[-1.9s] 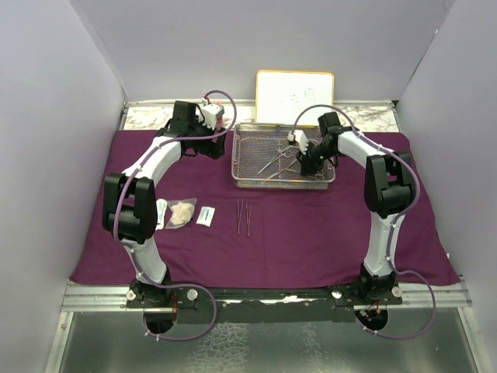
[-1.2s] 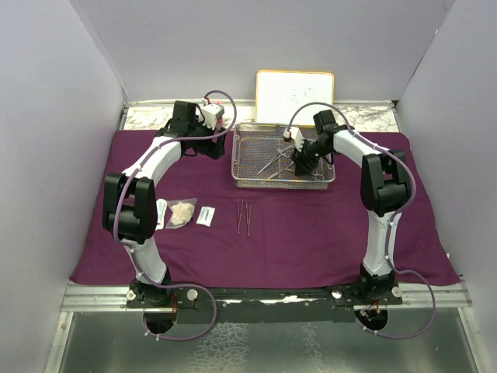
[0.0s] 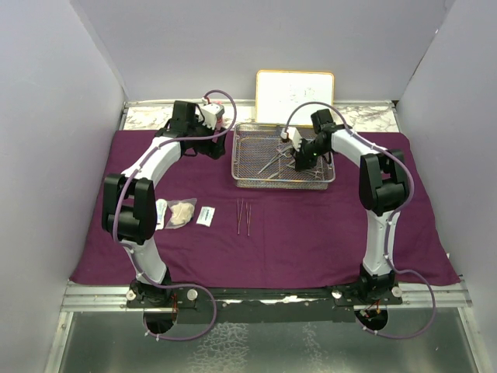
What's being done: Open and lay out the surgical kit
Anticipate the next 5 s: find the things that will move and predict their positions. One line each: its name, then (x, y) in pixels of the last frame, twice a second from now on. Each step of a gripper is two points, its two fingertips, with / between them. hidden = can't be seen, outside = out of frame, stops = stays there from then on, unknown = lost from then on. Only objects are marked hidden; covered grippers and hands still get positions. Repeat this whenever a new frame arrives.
steel ring-handled forceps: (306, 169) (307, 164) (307, 159) (295, 165) (279, 183) (282, 208) (283, 222) stops
robot's left gripper: (207, 143)/(224, 152) (207, 141)/(224, 150) (205, 140)/(223, 149) (197, 135)/(218, 146) (182, 132)/(206, 143) (178, 135)/(202, 146) (177, 136)/(202, 147) (179, 140)/(203, 150) (180, 139)/(205, 149) stops
robot's right gripper: (296, 169)/(297, 168) (296, 167)/(297, 166) (294, 157)/(294, 155) (291, 139)/(292, 138) (265, 171)/(266, 170) (272, 197)/(274, 197) (276, 209)/(278, 208) (282, 206)/(283, 206) (283, 208)/(285, 208) stops

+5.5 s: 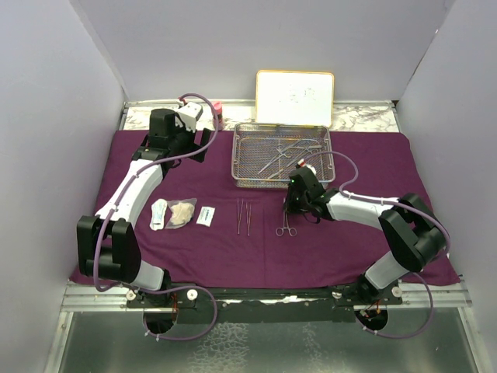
robot's right gripper: (285, 206)/(288, 207) (282, 205)/(289, 205) (272, 195)/(277, 193) (279, 169)/(284, 165) (284, 163)/(291, 154) (289, 155)/(301, 141) (300, 150)/(316, 131) (299, 149)/(310, 129) (293, 154)/(298, 136) (294, 165)/(296, 149) (295, 164)/(296, 156)

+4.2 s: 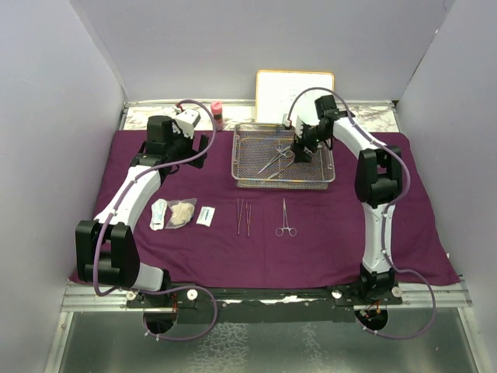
steel ring-handled forceps: (301, 156) (301, 156) (302, 159) (306, 162) (307, 164) (308, 165) (308, 167) (308, 165) (308, 157) (308, 157) (304, 188)
robot's right gripper: (294, 162)/(297, 144) (295, 165)/(296, 151) (295, 163)/(296, 158) (295, 162)/(295, 160) (296, 162)/(296, 161) (296, 163)/(297, 162) (297, 164)/(297, 163) (297, 162)/(297, 161) (295, 154)/(295, 153) (296, 141)/(296, 140) (293, 169)/(294, 168)

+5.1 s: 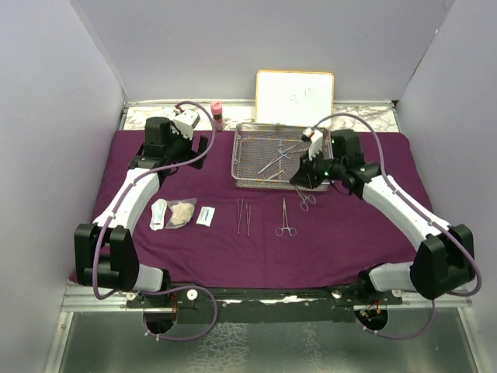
steel ring-handled forceps: (304, 195) (305, 205) (306, 216) (307, 219) stops
robot's right gripper: (292, 179)/(293, 179) (296, 214)/(297, 214) (302, 206)/(303, 206) (304, 208)/(305, 208) (305, 207)/(306, 207) (305, 207)/(306, 207) (305, 208)/(306, 208) (305, 210)/(307, 210) (304, 209)/(310, 210) (300, 188)/(307, 186) (297, 166)/(303, 160)

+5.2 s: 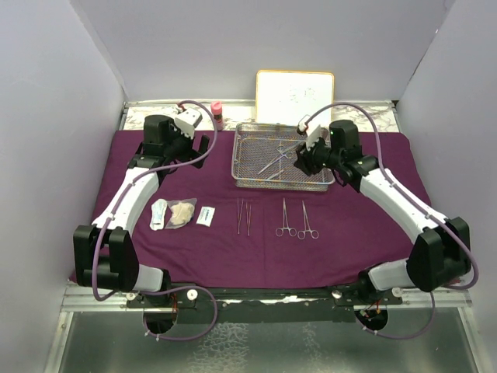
long steel ring-handled forceps: (276, 159) (276, 159) (276, 159) (276, 159) (276, 160) (277, 161) (282, 163) (285, 165) stops
robot's left gripper: (184, 140)/(207, 153) (186, 146)/(208, 161) (188, 152)/(208, 167) stops
robot's right gripper: (295, 164)/(301, 157) (287, 160)/(293, 148) (275, 156)/(278, 145) (269, 163)/(270, 152) (269, 165)/(270, 157) (270, 163)/(270, 161) (273, 163)/(274, 162) (278, 165)/(278, 162) stops

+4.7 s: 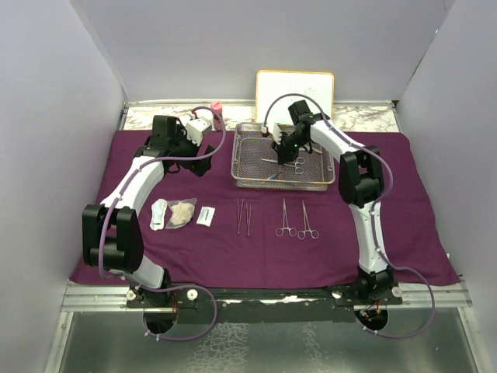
long steel ring-handled forceps: (285, 164) (290, 164) (294, 165) (300, 165) stops
robot's right gripper: (279, 164)/(279, 163) (280, 163)/(280, 162) (287, 163)/(287, 161) (292, 162)/(293, 161) (297, 161)/(298, 160) (296, 161)/(298, 160) (294, 162)/(298, 157) (288, 158)/(293, 152) (289, 160)/(292, 154) stops

